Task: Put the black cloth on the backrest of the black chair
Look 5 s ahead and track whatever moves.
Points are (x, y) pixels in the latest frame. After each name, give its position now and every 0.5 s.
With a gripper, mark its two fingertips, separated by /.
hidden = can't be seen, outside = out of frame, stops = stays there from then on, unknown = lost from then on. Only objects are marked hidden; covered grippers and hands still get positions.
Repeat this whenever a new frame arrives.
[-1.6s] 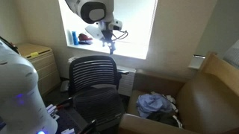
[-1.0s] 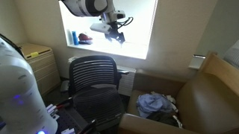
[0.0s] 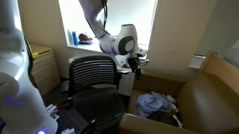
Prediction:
gripper: (139, 79)/(133, 73) (140, 81)/(136, 74) (144, 96)/(144, 88) (150, 103)/(152, 96) (154, 107)/(160, 101) (156, 127)/(165, 122) (157, 126)/(166, 122) (153, 122)/(162, 117) (152, 118)/(160, 113) (153, 118)/(160, 111) (150, 121)/(156, 114)

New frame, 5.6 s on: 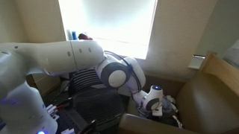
black cloth: (163, 119) (165, 118) (167, 116) (169, 113) (172, 102) (172, 79) (159, 73) (146, 73) (143, 56) (124, 40) (102, 46)
gripper: (151, 126)/(158, 120) (153, 125)/(156, 122) (160, 119)/(160, 119) (180, 98)/(180, 98) (189, 64)/(189, 63) (184, 32)/(184, 32) (162, 26)/(162, 26) (162, 26)/(162, 26) (155, 12)/(155, 12) outside outside

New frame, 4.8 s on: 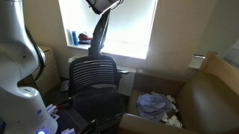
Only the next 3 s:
black cloth: (98, 38) (107, 57) (103, 51) (98, 44) (98, 46) (104, 56) (109, 66)
gripper: outside (110, 12)/(110, 12) (105, 25)/(105, 25) outside outside (108, 24)/(108, 24) (98, 31)/(98, 30)

